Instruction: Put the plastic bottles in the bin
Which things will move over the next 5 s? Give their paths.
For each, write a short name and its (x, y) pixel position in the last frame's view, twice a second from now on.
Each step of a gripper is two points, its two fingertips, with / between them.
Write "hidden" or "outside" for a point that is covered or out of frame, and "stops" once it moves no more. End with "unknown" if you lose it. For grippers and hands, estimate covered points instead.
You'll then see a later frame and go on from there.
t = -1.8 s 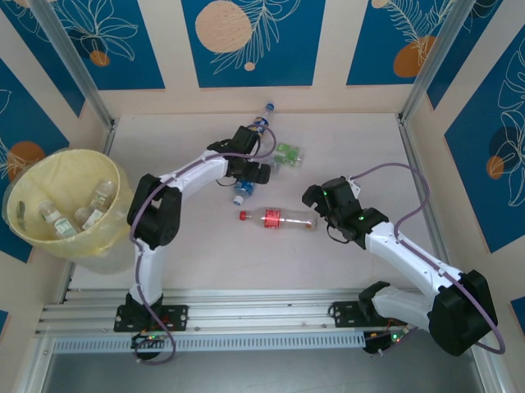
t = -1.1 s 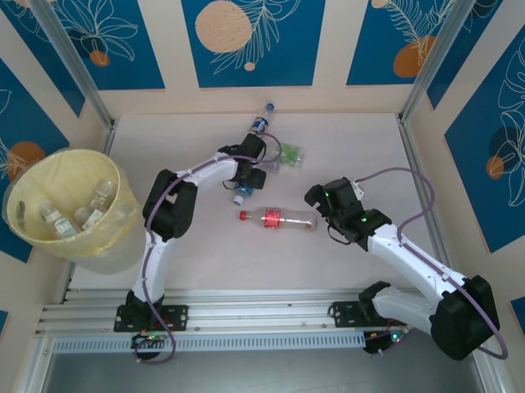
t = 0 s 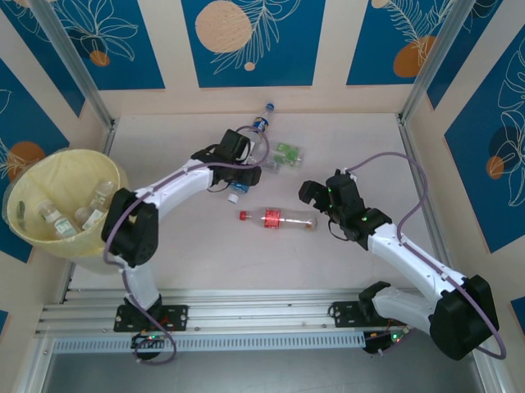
water bottle with light blue label and white cap: (244, 174) (236, 167) (162, 159) (89, 171) hidden hidden hidden (83, 206) (84, 207) stops
bottle with red label and red cap: (279, 219) (279, 219) (279, 219) (279, 219) (279, 219) (279, 219) (279, 219) (279, 219) (279, 219) (276, 217) (268, 210)
robot's left gripper: (241, 172)/(256, 176) (235, 162)/(250, 166) (173, 148)/(193, 146) (69, 173)/(80, 152) (52, 198)/(53, 175) (61, 214)/(62, 174) (74, 176)/(92, 141) (152, 139)/(180, 125) (200, 146)/(227, 140) (211, 155)/(236, 152) (222, 171)/(243, 174)
robot's right gripper: (307, 188)/(333, 199) (289, 185)/(315, 185) (281, 183)/(306, 179) (275, 182)/(300, 178) (273, 184)/(298, 180) (274, 186)/(298, 182) (292, 187)/(315, 198) (297, 207)/(310, 233) (299, 208)/(308, 235) (300, 215)/(307, 235) (287, 192)/(297, 200)

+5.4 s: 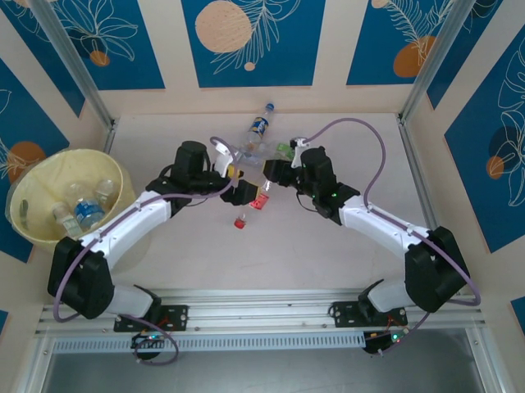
water bottle with light blue label and white cap: (87, 209) (87, 209) (87, 209) hidden hidden hidden hidden (90, 211) (89, 212) (86, 214) (81, 218)
bottle with red label and red cap: (262, 194) (251, 183) (247, 176) (208, 163) (144, 145) (93, 135) (96, 158) (99, 180) (103, 185) (107, 186) (108, 187)
robot's left gripper: (243, 174)/(260, 188) (244, 171)/(262, 188) (251, 171)/(261, 181) (233, 159)/(246, 168) (186, 148)/(204, 153) (78, 134)/(102, 128) (66, 160)/(86, 150) (68, 183)/(106, 166) (81, 173)/(116, 156) (92, 135)/(122, 120) (73, 152)/(98, 130)
robot's right gripper: (266, 163)/(279, 164) (249, 153)/(261, 150) (245, 150)/(265, 147) (269, 147)/(291, 142) (282, 147)/(306, 142) (277, 153)/(302, 152) (277, 155)/(302, 154) (275, 156)/(299, 156) (275, 158)/(299, 158) stops

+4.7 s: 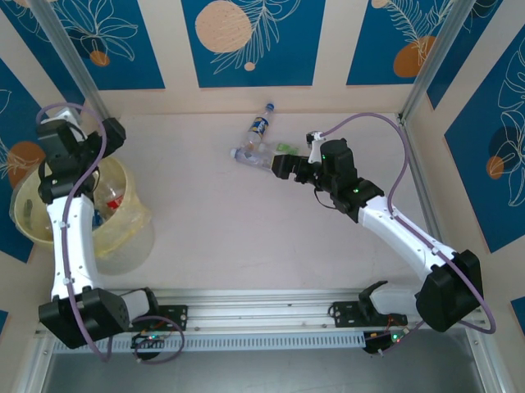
water bottle with light blue label and white cap: (85, 215) (78, 219) (73, 222) stops
bottle with green label: (282, 153) (282, 153) (282, 153) (282, 153) (282, 153) (282, 153) (283, 152) (287, 148) (282, 149) (254, 172) (246, 179)
robot's left gripper: (87, 144)/(115, 126) (78, 147)/(102, 126) (119, 136)/(143, 121) (186, 141)/(213, 136) (199, 159)/(225, 155) (200, 160)/(226, 156) (200, 162)/(226, 158) (204, 163)/(229, 159) (222, 165)/(241, 160) (233, 169)/(254, 165) (236, 172)/(255, 167)
robot's right gripper: (276, 160)/(301, 161) (277, 160)/(302, 162) (289, 157)/(314, 161) (290, 164)/(317, 160) (295, 148)/(314, 139) (288, 157)/(299, 142) (289, 169)/(296, 157) (293, 166)/(301, 156) (285, 172)/(297, 164) (248, 191)/(261, 185) (239, 199)/(250, 192)

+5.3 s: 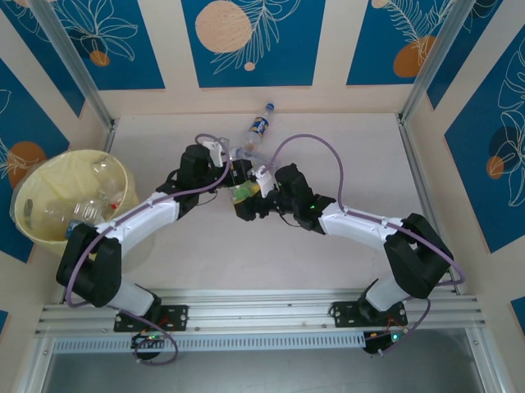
bottle with green label: (241, 183) (212, 165) (167, 151) hidden (90, 214) (94, 215) hidden (94, 215) stops
robot's left gripper: (242, 170)/(254, 167) (214, 148)/(227, 147) (87, 122)/(111, 116) (32, 168)/(57, 157) (40, 165)/(76, 143) (87, 146)/(120, 129) (168, 138)/(198, 134) (204, 157)/(232, 157) (203, 162)/(231, 162) (203, 163)/(230, 163) (202, 167)/(230, 166)
robot's right gripper: (234, 205)/(247, 192) (246, 191)/(265, 168) (270, 171)/(297, 161) (271, 170)/(298, 161) (271, 171)/(298, 163) (275, 165)/(302, 161) (271, 168)/(294, 156) (272, 163)/(290, 147) (269, 164)/(282, 148) (262, 177)/(272, 162) (267, 185)/(272, 175)

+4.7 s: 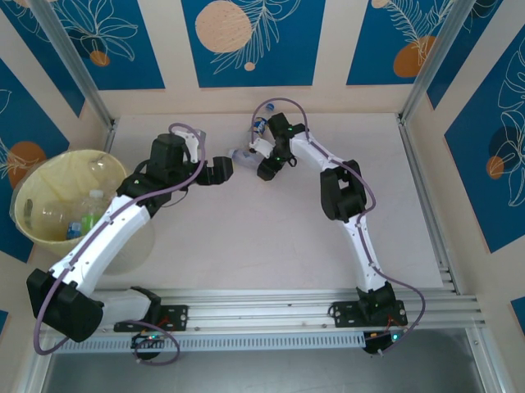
clear bottle with pale lavender label: (252, 160) (253, 168) (250, 176) (242, 178) (239, 179) (238, 179) (235, 181) (210, 175) (156, 169) hidden hidden
robot's left gripper: (203, 164)/(230, 164) (202, 167)/(229, 165) (208, 166)/(233, 162) (228, 171)/(248, 165) (243, 165)/(251, 161) (243, 165)/(251, 162) (239, 166)/(248, 163) (217, 157)/(229, 157) (147, 142)/(167, 142) (64, 154)/(89, 149) (19, 168)/(42, 166)
robot's right gripper: (262, 176)/(270, 164) (265, 184)/(271, 175) (255, 196)/(263, 190) (245, 200)/(252, 197) (238, 200)/(245, 196) (241, 202)/(255, 190) (270, 185)/(293, 173) (303, 170)/(329, 175) (298, 174)/(323, 180) (296, 164)/(321, 169) (292, 160)/(316, 166)

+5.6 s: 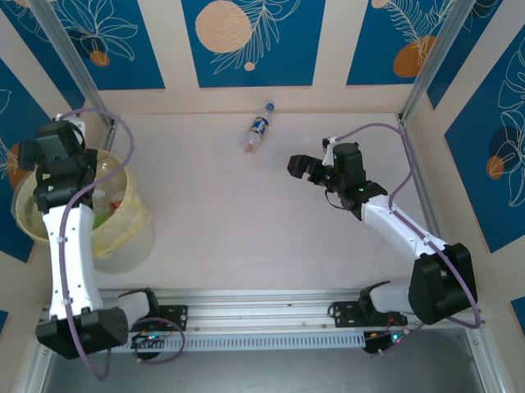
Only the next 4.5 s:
robot's left gripper: (33, 150)/(77, 155) (59, 146)/(102, 139) (106, 138)/(141, 130) (167, 137)/(196, 135) (219, 146)/(245, 152) (218, 150)/(246, 153) (238, 141)/(264, 146) (239, 137)/(262, 140) (249, 142)/(264, 143) (252, 145)/(265, 147)
robot's right gripper: (292, 161)/(315, 167) (292, 163)/(315, 169) (293, 164)/(317, 170) (293, 166)/(317, 172) (288, 155)/(313, 160) (275, 141)/(298, 148) (297, 143)/(322, 153) (312, 146)/(338, 157) (318, 152)/(344, 163) (320, 156)/(346, 166)

